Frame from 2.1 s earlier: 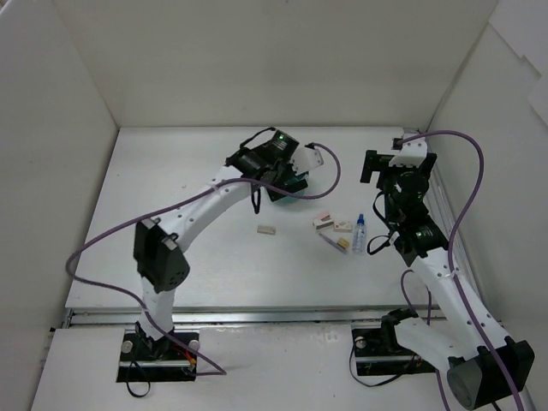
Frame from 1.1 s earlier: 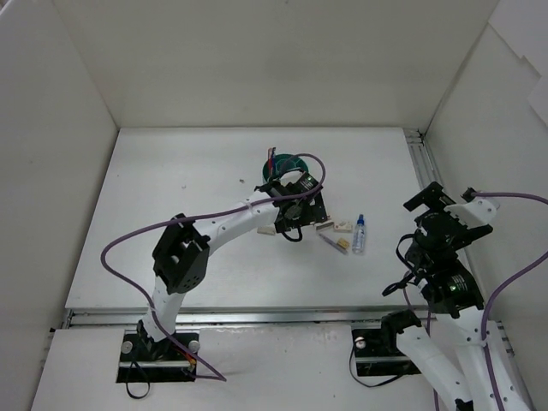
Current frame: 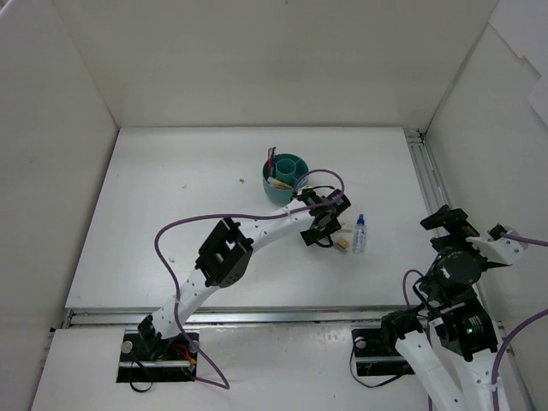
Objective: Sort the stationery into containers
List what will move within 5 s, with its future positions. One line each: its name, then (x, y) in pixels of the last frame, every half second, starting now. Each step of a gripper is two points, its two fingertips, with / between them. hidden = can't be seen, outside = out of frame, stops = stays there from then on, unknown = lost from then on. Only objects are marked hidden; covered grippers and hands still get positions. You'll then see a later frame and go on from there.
pale purple highlighter: (333, 243) (326, 247) (298, 252) hidden (300, 178) (300, 169) (299, 169) (299, 177) stops
robot's left gripper: (316, 241)/(330, 234) (320, 239)/(322, 238) (297, 242)/(297, 242) (292, 191)/(293, 191) (299, 160)/(300, 160) (304, 158)/(304, 159) (300, 163)/(300, 164) (296, 169)/(298, 171) (283, 155)/(305, 174) (240, 152)/(271, 161) (194, 211)/(225, 207)
robot's right gripper: (444, 204)/(471, 231) (447, 207)/(473, 234) (449, 209)/(474, 236) (440, 204)/(467, 231) (428, 189)/(458, 212) (428, 186)/(459, 209) (425, 185)/(457, 207) (425, 185)/(456, 207) (417, 185)/(450, 204) (362, 185)/(394, 189) (346, 206)/(375, 211)

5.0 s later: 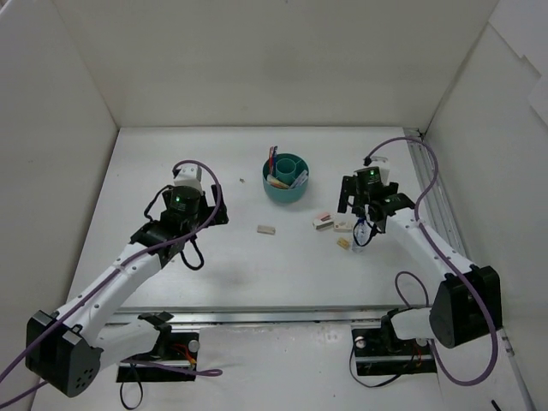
clear bottle with blue cap: (360, 235) (360, 235) (358, 234) (359, 234) (335, 176) (292, 150) (279, 152) (282, 160) (285, 167) stops
robot's left gripper: (194, 211)/(225, 207) (201, 213)/(231, 211) (197, 211)/(227, 209) (195, 210)/(226, 207) (195, 206)/(226, 204) (194, 206)/(225, 203) (194, 207)/(225, 205) (197, 208)/(227, 206) (201, 209)/(230, 208) (216, 215)/(245, 216) (222, 217)/(251, 220)
robot's right gripper: (346, 206)/(375, 211) (349, 220)/(371, 227) (359, 223)/(363, 224) (359, 226)/(363, 228) (338, 162)/(345, 162) (274, 140)/(279, 135) (271, 141)/(276, 137) (273, 156)/(283, 150) (282, 154)/(309, 143) (328, 221)/(357, 222) (331, 244)/(355, 247)

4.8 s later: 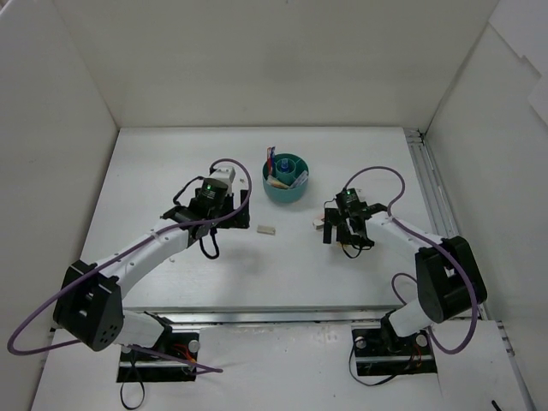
pale purple highlighter: (300, 180) (300, 180) (300, 180) (300, 180) (300, 180) (295, 183) (290, 185) (275, 173) (270, 168) stops
robot's left gripper: (221, 216)/(249, 218) (220, 217)/(249, 219) (213, 211)/(243, 212) (216, 216)/(245, 218) (216, 214)/(245, 217) (219, 214)/(248, 218) (220, 215)/(248, 219) (234, 216)/(262, 222) (249, 226)/(275, 233) (259, 225)/(281, 230) (260, 228)/(278, 231)
robot's right gripper: (329, 243)/(356, 245) (333, 244)/(352, 247) (338, 244)/(346, 245) (321, 184)/(328, 183) (303, 167)/(307, 162) (295, 173)/(298, 167) (293, 177)/(301, 164) (295, 163)/(315, 145) (323, 148)/(353, 136) (331, 149)/(362, 141) (333, 149)/(364, 141)

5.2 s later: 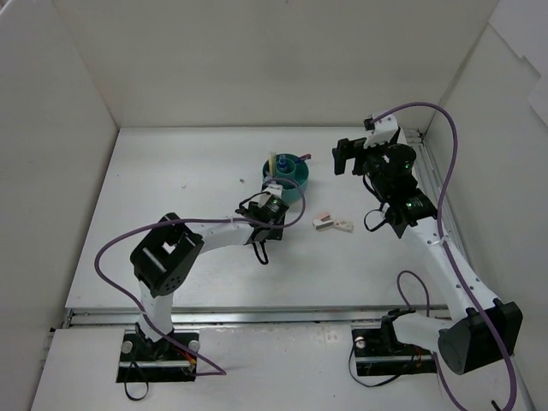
small white staple box: (343, 226) (343, 226) (343, 226) (343, 226) (343, 226) (343, 226) (343, 226) hidden (326, 177) (297, 168) hidden
robot's left gripper: (261, 229)/(275, 231) (266, 205)/(278, 208) (279, 176)/(291, 179) (278, 176)/(296, 181) (279, 172)/(306, 182) (256, 175)/(286, 190) (228, 207)/(258, 217) (219, 208)/(250, 216) (213, 211)/(245, 216) (208, 211)/(240, 215) (205, 214)/(238, 217)
robot's right gripper: (334, 149)/(365, 141) (338, 149)/(370, 142) (346, 148)/(379, 143) (351, 149)/(384, 145) (350, 168)/(381, 167) (336, 225)/(356, 207) (332, 236)/(350, 220) (339, 227)/(343, 224) (317, 174)/(322, 171) (293, 172)/(298, 170) (293, 169)/(301, 165)

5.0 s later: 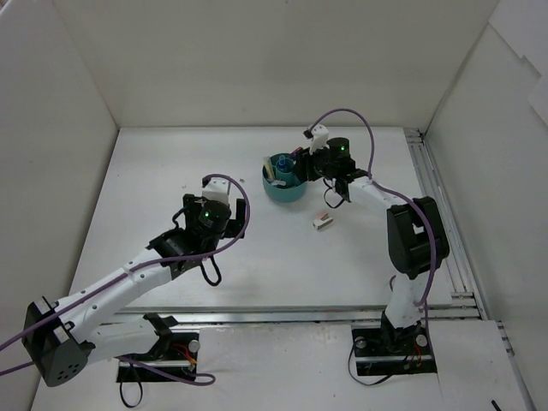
pink and white mini stapler: (323, 221) (323, 221) (323, 221) (323, 221) (322, 220) hidden hidden hidden hidden (294, 162) (294, 162)
robot's left gripper: (205, 214)/(238, 217) (205, 214)/(237, 217) (205, 215)/(237, 218) (189, 215)/(221, 213) (180, 217)/(212, 214) (178, 216)/(209, 212) (176, 215)/(207, 211) (175, 214)/(206, 211) (175, 214)/(206, 211) (164, 210)/(196, 204) (151, 218)/(182, 207)
robot's right gripper: (292, 170)/(301, 165) (289, 169)/(306, 161) (315, 201)/(341, 209) (309, 216)/(333, 228) (319, 216)/(326, 219) (310, 182)/(318, 182) (293, 160)/(300, 156) (290, 164)/(302, 155) (285, 167)/(302, 154) (330, 161)/(361, 159) (374, 190)/(405, 203)

